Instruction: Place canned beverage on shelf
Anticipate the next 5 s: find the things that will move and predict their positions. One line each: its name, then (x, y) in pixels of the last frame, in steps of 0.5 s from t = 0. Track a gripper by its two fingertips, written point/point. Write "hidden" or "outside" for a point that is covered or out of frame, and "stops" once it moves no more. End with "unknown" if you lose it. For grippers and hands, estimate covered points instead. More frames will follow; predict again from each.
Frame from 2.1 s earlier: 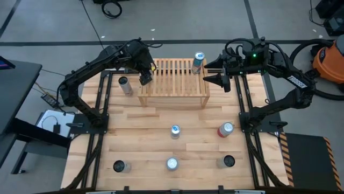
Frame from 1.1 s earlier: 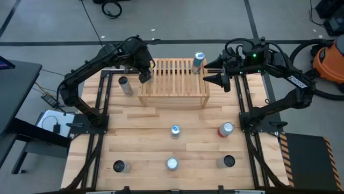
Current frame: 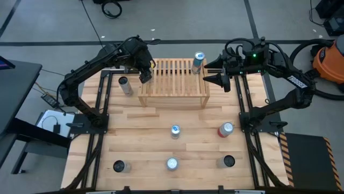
robot's left gripper: (146, 63)/(151, 73) (147, 62)/(152, 71) (149, 60)/(154, 69) (147, 62)/(152, 71) (146, 64)/(151, 72) (146, 61)/(153, 72) (146, 61)/(153, 72) (145, 60)/(153, 70) (145, 60)/(153, 69) (149, 50)/(157, 59) (147, 47)/(154, 61)
robot's right gripper: (203, 79)/(204, 68) (203, 79)/(204, 68) (203, 79)/(204, 68) (203, 79)/(204, 68) (203, 79)/(204, 68) (203, 79)/(204, 68) (203, 79)/(204, 68) (203, 79)/(204, 68) (203, 79)/(204, 68) (203, 79)/(204, 68) (195, 75)/(196, 64)

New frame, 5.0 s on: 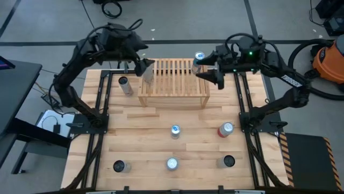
robot's left gripper: (147, 47)/(154, 61) (140, 47)/(147, 60) (136, 54)/(142, 67) (122, 58)/(127, 72) (110, 60)/(114, 75) stops
robot's right gripper: (195, 75)/(196, 64) (189, 76)/(187, 63) (182, 77)/(180, 60) (160, 80)/(162, 65) (154, 75)/(158, 63) (153, 73)/(157, 61) (148, 75)/(151, 62) (145, 74)/(148, 62) (144, 73)/(147, 62) (145, 71)/(147, 63) (146, 66)/(150, 59)

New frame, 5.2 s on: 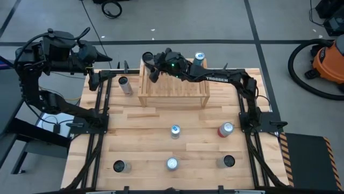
gray can with black top: (149, 64) (156, 59) (167, 59) (176, 61) (180, 63) stops
robot's right gripper: (146, 64)/(151, 57) (152, 58)/(160, 53) (163, 57)/(172, 54) (174, 58)/(183, 57) (177, 60)/(187, 60) stops

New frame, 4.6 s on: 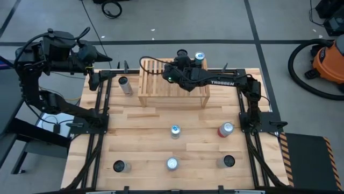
robot's right gripper: (177, 59)/(187, 58) (175, 61)/(187, 59) (176, 61)/(188, 59) (177, 60)/(189, 57) (184, 50)/(197, 43) (184, 38)/(196, 29) (183, 42)/(191, 33) (179, 54)/(184, 43) (179, 59)/(183, 49) (178, 61)/(182, 51) (176, 60)/(181, 50)

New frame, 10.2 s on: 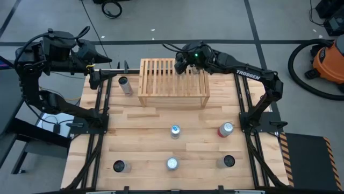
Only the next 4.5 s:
robot's right gripper: (176, 58)/(184, 52) (177, 58)/(184, 52) (179, 57)/(186, 51) (177, 57)/(186, 50) (177, 57)/(187, 50) (182, 52)/(191, 45) (181, 58)/(189, 49) (192, 77)/(198, 68) (198, 98)/(204, 89) (210, 103)/(217, 93)

